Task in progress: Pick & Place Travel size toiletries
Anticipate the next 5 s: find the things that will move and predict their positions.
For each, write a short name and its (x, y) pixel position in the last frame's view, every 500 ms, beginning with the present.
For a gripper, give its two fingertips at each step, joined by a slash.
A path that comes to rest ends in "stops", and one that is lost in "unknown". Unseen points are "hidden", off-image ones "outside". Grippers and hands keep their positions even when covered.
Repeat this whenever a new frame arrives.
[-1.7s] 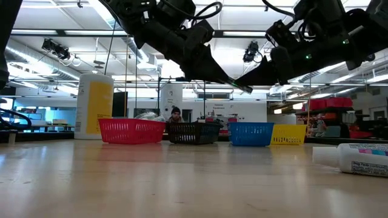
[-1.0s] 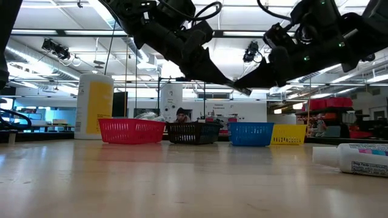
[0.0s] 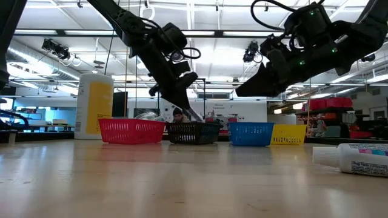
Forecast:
white toothpaste tube: (355, 159) (355, 159) (355, 159) (355, 159) (355, 159) (356, 159) (337, 144) (270, 90) hidden hidden hidden
robot's left gripper: (185, 108)/(188, 108) (189, 121)/(191, 121) (186, 125)/(191, 126) (197, 97)/(202, 97) (201, 59)/(205, 56) (192, 68)/(196, 66) (187, 78)/(192, 77) (187, 78)/(193, 76) (186, 77)/(193, 73) stops
robot's right gripper: (236, 92)/(238, 95) (241, 88)/(238, 92) (264, 88)/(255, 98) (319, 84)/(301, 95) (371, 112)/(344, 124) outside/(375, 174) (373, 155)/(358, 156) (260, 95)/(258, 93) (254, 119)/(255, 116) (247, 122)/(248, 121) (240, 117)/(242, 115)

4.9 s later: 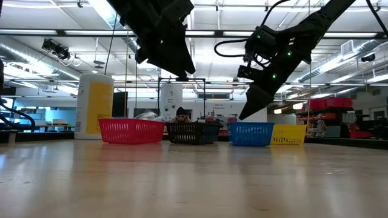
plastic-wrapped blue toothbrush: hidden hidden hidden hidden hidden hidden (351, 62) (264, 59) (228, 58) (226, 57) (224, 56)
robot's left gripper: (186, 76)/(193, 72) (187, 77)/(193, 76) (189, 79)/(192, 77) (191, 79)/(192, 79) (193, 80)/(196, 80) (193, 81)/(196, 80) (193, 81)/(197, 79) (215, 70)/(217, 63) (221, 75)/(225, 71) (226, 62)/(231, 58) (230, 53)/(232, 51)
robot's right gripper: (241, 119)/(243, 117) (297, 101)/(288, 103) outside/(369, 105) outside outside outside (349, 77)/(338, 79) (253, 67)/(252, 67) (221, 42)/(221, 42) stops

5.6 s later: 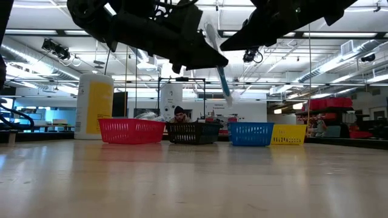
plastic-wrapped blue toothbrush: (219, 62) (185, 76) (165, 92) (145, 109) (133, 118) stops
robot's left gripper: (226, 63)/(227, 62) (194, 77)/(195, 77) (140, 87)/(141, 87) (136, 114)/(137, 115) (136, 114)/(141, 115) (139, 75)/(144, 76) (139, 47)/(140, 45) (124, 46)/(124, 43) (112, 49)/(111, 46) (110, 54)/(108, 51) (109, 64)/(106, 62)
robot's right gripper: (224, 47)/(222, 48) (249, 88)/(248, 87) (245, 86)/(244, 85) (244, 86)/(244, 85) (244, 86)/(244, 84) (234, 69)/(235, 69) (261, 33)/(260, 34) (287, 33)/(285, 35) (311, 30)/(308, 33) (310, 41)/(307, 44) (301, 53)/(299, 55)

